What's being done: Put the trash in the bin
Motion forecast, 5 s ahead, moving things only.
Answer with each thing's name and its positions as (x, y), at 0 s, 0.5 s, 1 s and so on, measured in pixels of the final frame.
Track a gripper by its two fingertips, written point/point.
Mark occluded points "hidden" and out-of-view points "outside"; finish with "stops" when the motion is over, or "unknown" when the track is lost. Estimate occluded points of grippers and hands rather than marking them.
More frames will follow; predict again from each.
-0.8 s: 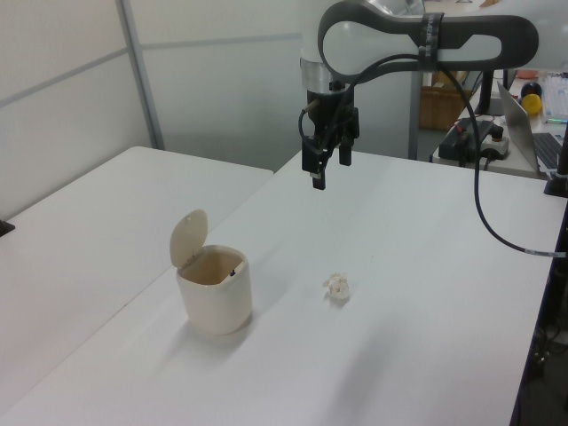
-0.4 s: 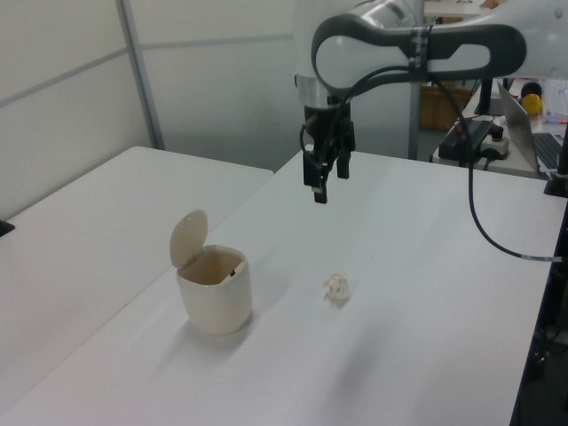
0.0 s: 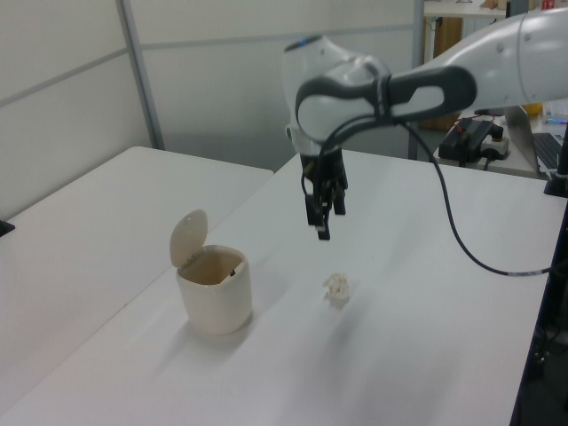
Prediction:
crumpled white paper ball: (337, 287) (337, 287) (337, 287) (326, 263) (254, 239) hidden hidden hidden hidden hidden hidden
gripper: (339, 214)/(325, 237) (335, 257)/(322, 282) (339, 276)/(330, 295) (329, 262)/(323, 275) (259, 219)/(252, 232) (222, 241)/(210, 260) (260, 232)/(241, 257) (314, 194)/(294, 218) (333, 179)/(312, 202) stops

